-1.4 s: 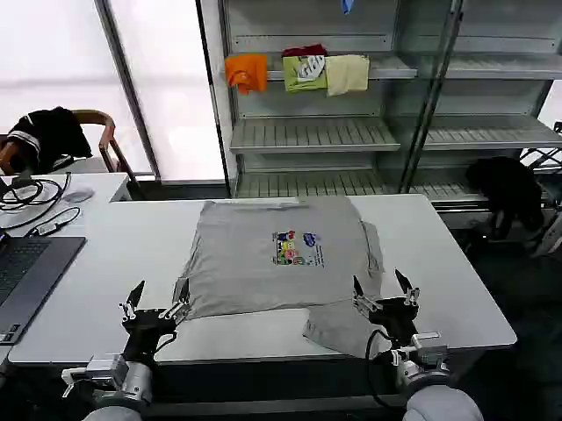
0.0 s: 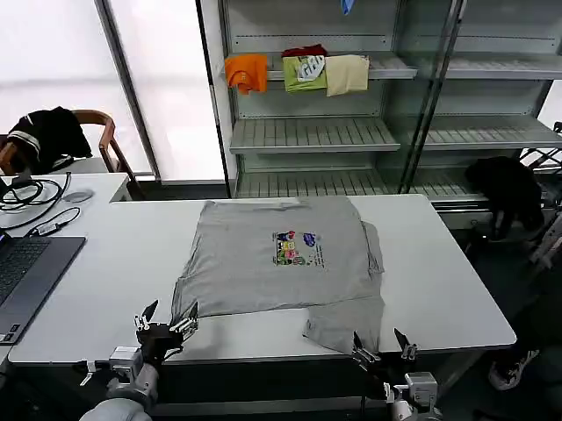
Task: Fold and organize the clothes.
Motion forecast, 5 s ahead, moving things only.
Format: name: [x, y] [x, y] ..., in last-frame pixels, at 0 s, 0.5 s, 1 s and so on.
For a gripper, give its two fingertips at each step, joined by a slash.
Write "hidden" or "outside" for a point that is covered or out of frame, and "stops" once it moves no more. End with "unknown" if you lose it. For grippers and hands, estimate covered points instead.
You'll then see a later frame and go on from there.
gray printed T-shirt: [284, 264] [284, 264] [284, 264] [283, 264] [283, 263] [283, 260] [282, 251] [282, 243] [282, 237] stops
robot's left gripper: [162, 301]/[195, 303] [165, 306]/[197, 307] [164, 310]/[196, 311] [184, 315]/[185, 315] [184, 315]/[185, 315] [186, 306]/[186, 306] [184, 279]/[184, 279] [184, 257]/[185, 257] [190, 243]/[190, 243] [196, 240]/[196, 240] [183, 239]/[209, 238]
robot's right gripper: [362, 328]/[396, 325] [360, 332]/[394, 329] [358, 335]/[391, 332] [371, 335]/[371, 335] [369, 334]/[369, 334] [369, 314]/[369, 314] [368, 270]/[368, 270] [359, 238]/[359, 238] [352, 213]/[352, 213] [344, 213]/[344, 213] [325, 209]/[351, 208]

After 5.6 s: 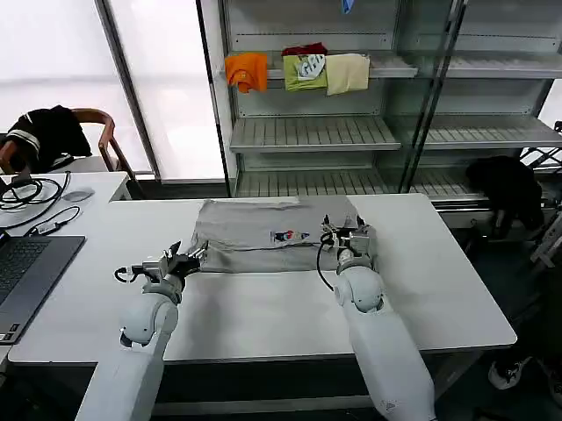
gray printed T-shirt: [282, 236] [282, 236] [282, 236] [282, 236] [282, 236] [282, 237] [281, 239] [281, 241] [282, 249] [284, 271] [284, 288]
robot's left gripper: [181, 243]/[208, 242] [178, 250]/[207, 250] [179, 260]/[208, 261] [177, 258]/[206, 259] [175, 258]/[203, 259] [187, 266]/[189, 266] [191, 272]/[192, 272] [187, 274]/[188, 274] [183, 273]/[184, 273] [181, 296]/[182, 296] [176, 319]/[177, 319]
robot's right gripper: [334, 211]/[361, 211] [355, 225]/[385, 224] [366, 248]/[395, 247] [363, 253]/[392, 252] [363, 259]/[391, 258] [374, 263]/[374, 263] [371, 266]/[371, 266] [373, 265]/[373, 265] [377, 263]/[377, 263] [387, 289]/[387, 289] [377, 318]/[411, 317]

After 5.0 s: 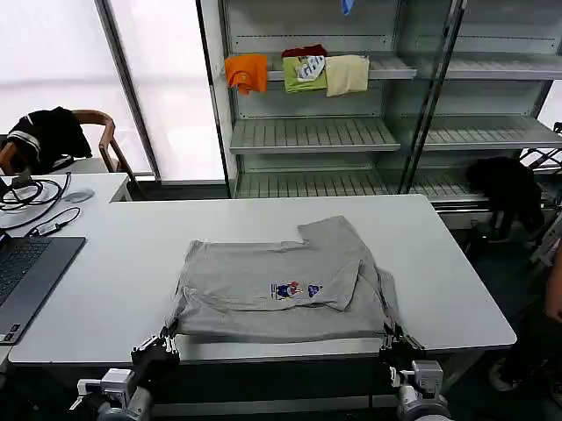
robot's left gripper: [176, 319]/[177, 319] [156, 330]/[191, 332] [143, 285]/[181, 288] [163, 232]/[196, 237] [186, 214]/[214, 217] [192, 225]/[218, 227] [189, 236]/[214, 238] [186, 240]/[211, 243] [197, 244]/[203, 245] [207, 246]/[207, 246] [208, 242]/[208, 242]
robot's right gripper: [377, 318]/[411, 317] [384, 318]/[420, 318] [397, 265]/[433, 267] [379, 194]/[411, 196] [358, 176]/[385, 176] [349, 194]/[373, 193] [339, 209]/[362, 208] [334, 215]/[358, 214] [337, 221]/[352, 220] [348, 225]/[348, 225] [349, 224]/[349, 224]

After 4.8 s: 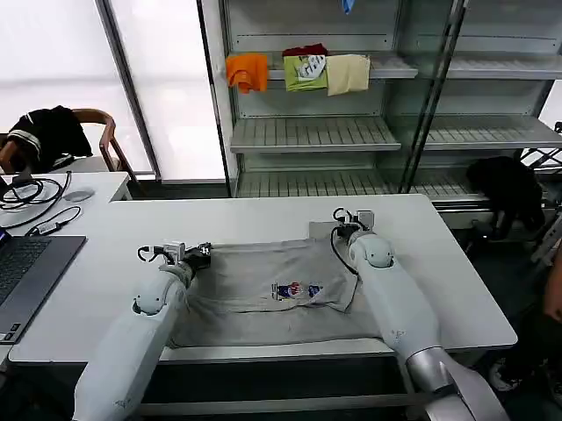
gray printed T-shirt: [286, 291] [284, 289] [283, 287] [283, 289] [283, 297] [283, 305] stops
robot's left gripper: [209, 245]/[209, 245] [204, 235]/[204, 235] [199, 235]/[199, 235] [196, 241]/[197, 241] [194, 255]/[195, 255] [196, 270]/[197, 270] [189, 279]/[210, 285] [183, 277]/[212, 284] [176, 273]/[206, 277] [175, 280]/[206, 281] [176, 285]/[206, 284]
robot's right gripper: [349, 225]/[349, 225] [347, 215]/[347, 215] [348, 203]/[348, 203] [356, 211]/[356, 211] [369, 229]/[369, 229] [376, 260]/[376, 260] [377, 279]/[377, 279] [363, 286]/[393, 285] [379, 266]/[412, 265] [378, 260]/[412, 258] [373, 262]/[407, 260]

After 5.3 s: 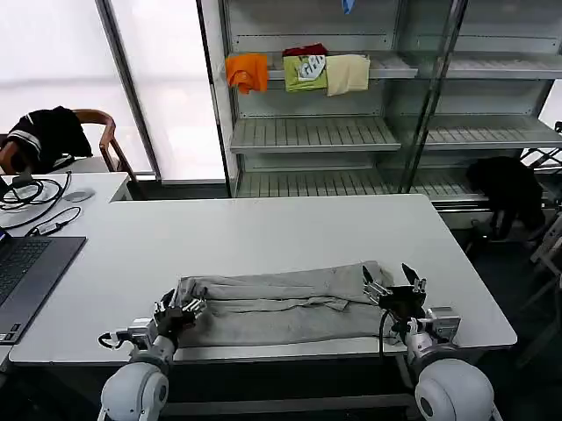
gray printed T-shirt: [284, 308] [284, 308] [270, 307] [181, 302] [132, 300] [158, 302] [168, 301] [179, 301] [189, 300] [198, 296] [198, 297]
robot's left gripper: [178, 289]/[205, 287] [192, 294]/[193, 294] [187, 294]/[187, 294] [110, 275]/[110, 275] [32, 270]/[33, 270] [81, 268]/[81, 268] [144, 271]/[144, 271] [186, 272]/[186, 272] [218, 275]/[218, 275] [216, 266]/[242, 274] [240, 267]/[269, 275]
robot's right gripper: [371, 263]/[404, 260] [370, 262]/[403, 259] [371, 260]/[404, 257] [369, 258]/[402, 256] [369, 260]/[402, 258] [374, 264]/[407, 262] [376, 268]/[410, 267] [377, 274]/[411, 273] [374, 282]/[407, 280] [367, 286]/[400, 284] [361, 287]/[393, 285]

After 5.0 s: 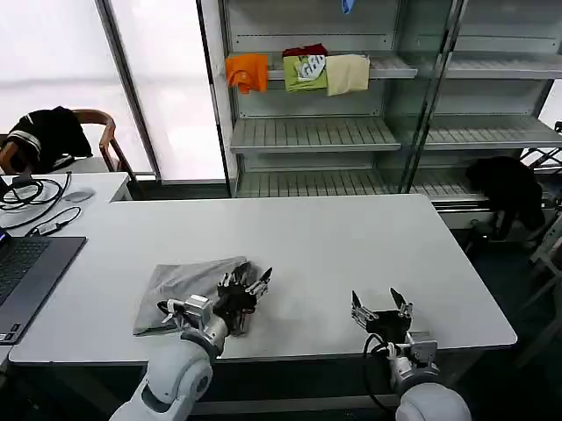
gray printed T-shirt: [198, 297] [198, 297] [198, 297] [198, 297] [198, 297] [188, 297] [170, 297] [145, 295] [88, 282] [105, 278] [172, 281]
robot's left gripper: [240, 267]/[269, 275] [207, 249]/[237, 251] [142, 261]/[173, 258] [133, 282]/[163, 277] [139, 294]/[167, 289] [159, 295]/[160, 295] [161, 295]/[162, 295] [119, 289]/[120, 289] [31, 257]/[31, 257] [44, 247]/[44, 247] [190, 259]/[191, 259]
robot's right gripper: [361, 287]/[393, 285] [349, 282]/[381, 278] [341, 276]/[372, 271] [340, 276]/[371, 270] [340, 275]/[371, 270] [340, 275]/[371, 270] [340, 274]/[371, 269] [339, 272]/[370, 267] [338, 273]/[369, 267] [342, 275]/[373, 270] [351, 279]/[383, 275]

